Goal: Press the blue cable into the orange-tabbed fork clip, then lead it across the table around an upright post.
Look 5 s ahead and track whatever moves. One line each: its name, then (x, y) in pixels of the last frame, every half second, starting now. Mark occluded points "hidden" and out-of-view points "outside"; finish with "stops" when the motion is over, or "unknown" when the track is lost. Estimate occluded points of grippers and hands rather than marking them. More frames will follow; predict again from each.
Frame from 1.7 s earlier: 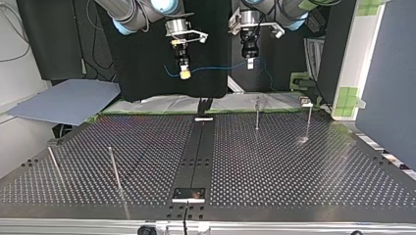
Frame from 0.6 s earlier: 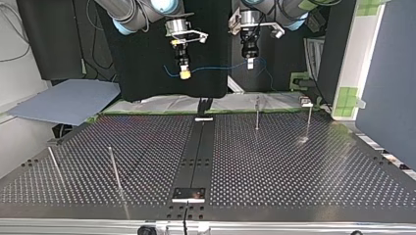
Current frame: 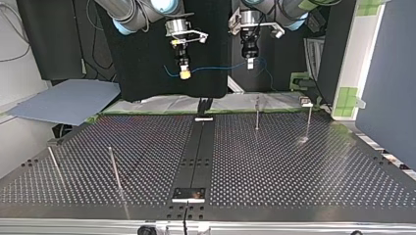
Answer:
blue cable: (228, 68) (229, 67) (230, 66) (231, 66) (240, 61) (241, 61) (239, 66) (236, 70) (233, 79) (235, 90) (237, 99)
robot's left gripper: (250, 68) (251, 68) (251, 68) (253, 65) (255, 62) (256, 59) (265, 61) (267, 74) (266, 75) (264, 76) (263, 88)
robot's right gripper: (186, 75) (186, 75) (186, 75) (190, 73) (207, 66) (209, 64) (205, 73) (199, 78) (191, 85) (196, 92) (201, 91)

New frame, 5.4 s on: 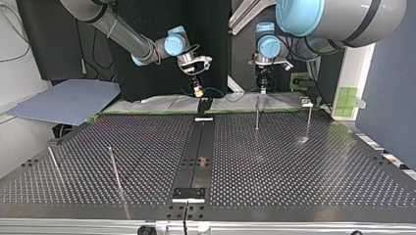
robot's left gripper: (264, 93) (269, 99) (272, 100) (271, 107) (274, 110) (276, 114) (275, 110) (275, 102) (268, 93) (264, 86) (259, 86)
robot's right gripper: (200, 93) (197, 94) (196, 96) (196, 98) (191, 105) (189, 111) stops

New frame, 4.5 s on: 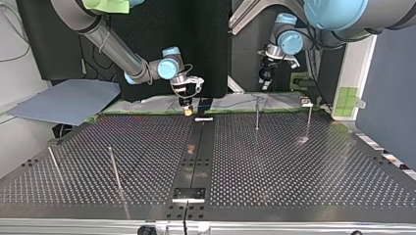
robot's left gripper: (264, 86) (259, 86) (256, 89) (258, 90) (263, 88) (260, 89) (246, 96) (246, 97) (246, 102) (247, 106) (246, 107)

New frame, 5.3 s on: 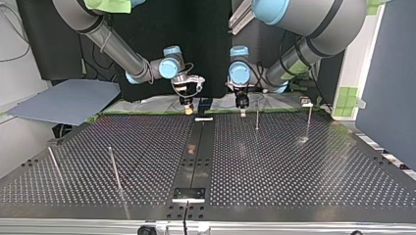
blue cable: (234, 108) (234, 108) (234, 108) (234, 108) (231, 110) (229, 112) (224, 125) (219, 137) (211, 148) (201, 157) (188, 165)
robot's left gripper: (243, 113) (245, 113) (244, 113) (243, 111) (239, 111) (231, 115) (229, 124) (229, 142) (226, 154) (216, 167) (203, 177)
robot's right gripper: (190, 110) (190, 110) (190, 109) (189, 110) (186, 117) (185, 123) (179, 133) (166, 148) (152, 159) (128, 165) (108, 170)

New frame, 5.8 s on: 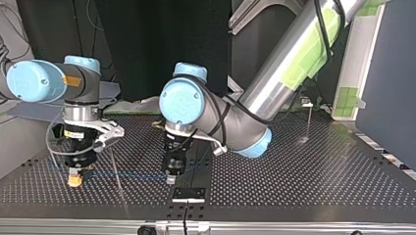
blue cable: (169, 177) (160, 174) (156, 168) (158, 159) (161, 153) (162, 151) (162, 153) (162, 153) stops
robot's left gripper: (171, 183) (152, 178) (152, 173) (151, 166) (157, 161) (161, 155) (164, 155) stops
robot's right gripper: (80, 177) (60, 180) (57, 177) (65, 169) (74, 158) (87, 146) (108, 125) (112, 116) (110, 113) (107, 108) (105, 105)

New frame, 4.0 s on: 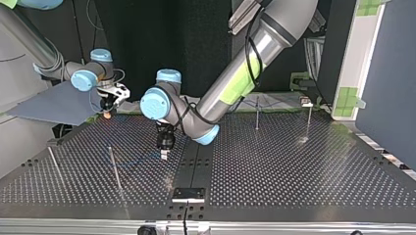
robot's left gripper: (166, 155) (166, 155) (166, 155) (167, 155) (168, 154) (167, 151) (166, 150) (167, 146) (164, 146) (169, 153) (167, 155)
robot's right gripper: (110, 113) (107, 108) (105, 105) (103, 101) (103, 102) (105, 102) (109, 100) stops

